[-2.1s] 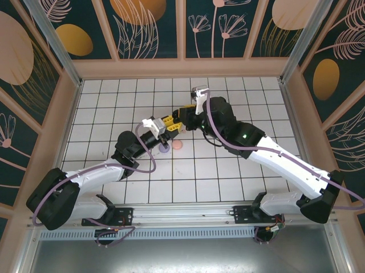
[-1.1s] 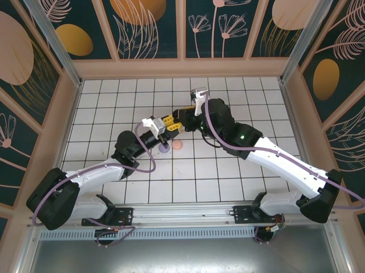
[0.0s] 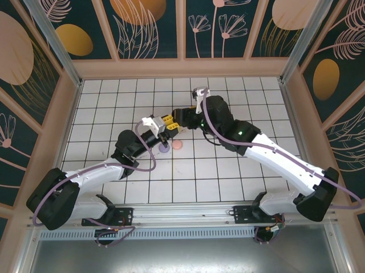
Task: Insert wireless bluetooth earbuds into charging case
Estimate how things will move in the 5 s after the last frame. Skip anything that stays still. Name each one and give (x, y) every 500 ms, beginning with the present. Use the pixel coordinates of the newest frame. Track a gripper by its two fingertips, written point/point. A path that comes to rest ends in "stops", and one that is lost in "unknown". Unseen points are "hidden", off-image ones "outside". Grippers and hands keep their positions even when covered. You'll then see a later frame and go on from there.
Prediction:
black round charging case: (179, 115) (179, 116) (183, 119) (187, 119) (190, 119) (191, 119) (196, 119) (202, 120) (208, 122) stops
black earbud: hidden (181, 117) (184, 120) (189, 120) hidden hidden hidden hidden hidden hidden hidden
robot's left gripper: (178, 116)/(180, 119) (179, 117)/(181, 120) (183, 119)/(185, 123) (187, 121)/(189, 124) (189, 119)/(191, 123) (192, 120)/(194, 124) (192, 117)/(194, 119) (205, 118)/(207, 118) (209, 122)/(212, 121) (206, 124)/(212, 122) (200, 121)/(208, 119)
robot's right gripper: (177, 109)/(190, 106) (188, 91)/(202, 90) (190, 96)/(200, 96) (187, 98)/(188, 98) (186, 106)/(186, 106) (191, 114)/(191, 114) (215, 115)/(223, 116) (227, 122)/(238, 126) (232, 122)/(243, 127) stops

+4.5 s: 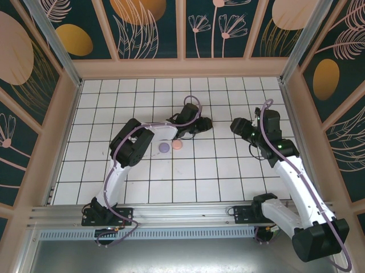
pink round charging case: (177, 144) (177, 144) (177, 144) (177, 144) (177, 144) (177, 144) (177, 144) (177, 145) (176, 149) (174, 152) (174, 153)
robot's left gripper: (206, 124)/(211, 122) (200, 121)/(208, 119) (194, 98)/(203, 97) (177, 102)/(190, 103) (155, 104)/(176, 106) (134, 115)/(156, 111) (122, 117)/(142, 110) stops
robot's right gripper: (233, 122)/(244, 127) (233, 124)/(244, 129) (233, 126)/(244, 131) (220, 133)/(231, 136) (202, 137)/(214, 140) (185, 140)/(198, 141) (172, 137)/(185, 137) (168, 136)/(180, 136) (166, 141)/(177, 141) (164, 147)/(175, 147) (164, 149)/(176, 143)

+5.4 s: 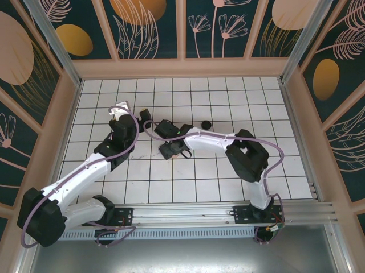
pink round charging case: (175, 153) (175, 153) (175, 153) hidden hidden hidden (196, 122) (190, 121) (189, 120) (189, 120) (192, 122)
robot's left gripper: (121, 116)/(142, 109) (120, 116)/(141, 109) (120, 116)/(141, 109) (121, 115)/(142, 108) (145, 118)/(162, 115) (167, 126)/(178, 126) (178, 126)/(186, 126) (183, 125)/(190, 125) (186, 121)/(191, 121) stops
robot's right gripper: (166, 152)/(176, 145) (166, 154)/(176, 146) (168, 154)/(176, 148) (173, 156)/(180, 151) (193, 140)/(201, 141) (198, 120)/(204, 126) (193, 115)/(197, 123) (188, 113)/(192, 121) stops

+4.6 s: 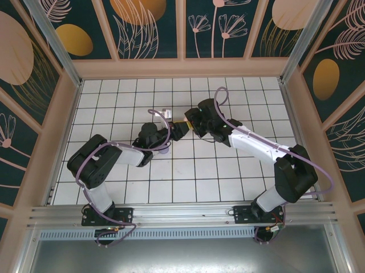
pink round charging case: (189, 120) (192, 122) (196, 125) (200, 127) (201, 130) (201, 131) (201, 129) stops
robot's left gripper: (187, 120)/(190, 120) (189, 120)/(190, 120) (190, 123)/(192, 123) (199, 126)/(200, 127) (201, 130)/(202, 131) (201, 130)/(202, 131) (200, 128)/(201, 129) stops
robot's right gripper: (186, 114)/(190, 122) (187, 114)/(191, 122) (205, 102)/(210, 114) (212, 121)/(221, 124) (203, 127)/(211, 126) (202, 126)/(210, 126) (212, 126)/(219, 127) (208, 129)/(213, 128) (205, 129)/(209, 129) (204, 129)/(206, 129) (204, 127)/(205, 127)

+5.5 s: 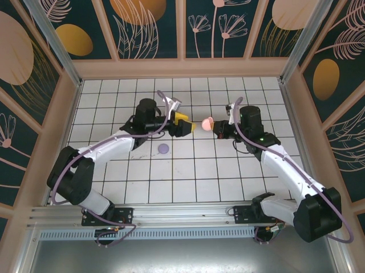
pink round charging case: (208, 124) (198, 133) (196, 132) (193, 131) (192, 131) (190, 129) (179, 118) (168, 108) (154, 103) stops
robot's left gripper: (188, 116)/(196, 123) (186, 123)/(193, 133) (188, 131)/(193, 139) (190, 131)/(194, 138) (191, 132)/(194, 138) (192, 133)/(194, 135) (184, 125)/(185, 127) (165, 107)/(168, 109) (151, 102)/(155, 103) stops
robot's right gripper: (212, 124)/(212, 124) (202, 131)/(203, 131) (200, 130)/(200, 129) (197, 128)/(197, 128) (195, 129)/(196, 129) (196, 129)/(196, 129) (198, 126)/(206, 121) (192, 129)/(201, 129) (182, 125)/(189, 127) stops

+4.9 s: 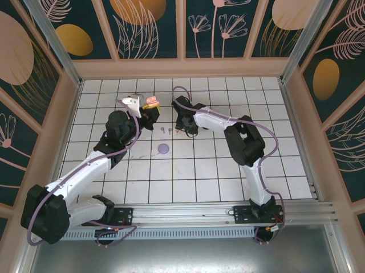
pink round charging case: (152, 102) (153, 103) (153, 103) (153, 103) (153, 103) (153, 103) (154, 104) (155, 108) (159, 116) (173, 123) (178, 121)
robot's left gripper: (153, 102)/(157, 103) (153, 103)/(157, 104) (154, 103)/(157, 104) (154, 103)/(157, 104) (154, 103)/(158, 104) (154, 103)/(158, 104) (155, 103)/(158, 104) (156, 108)/(159, 109) (160, 116)/(163, 118) (175, 123)/(177, 127) (180, 120)/(182, 124)
robot's right gripper: (180, 126)/(187, 128) (180, 127)/(186, 129) (181, 129)/(184, 130) (187, 139)/(191, 138) (187, 142)/(193, 140) (187, 142)/(193, 141) (188, 143)/(191, 143) (194, 131)/(198, 131) (198, 106)/(202, 107) (191, 100)/(195, 99) (184, 109)/(188, 108)

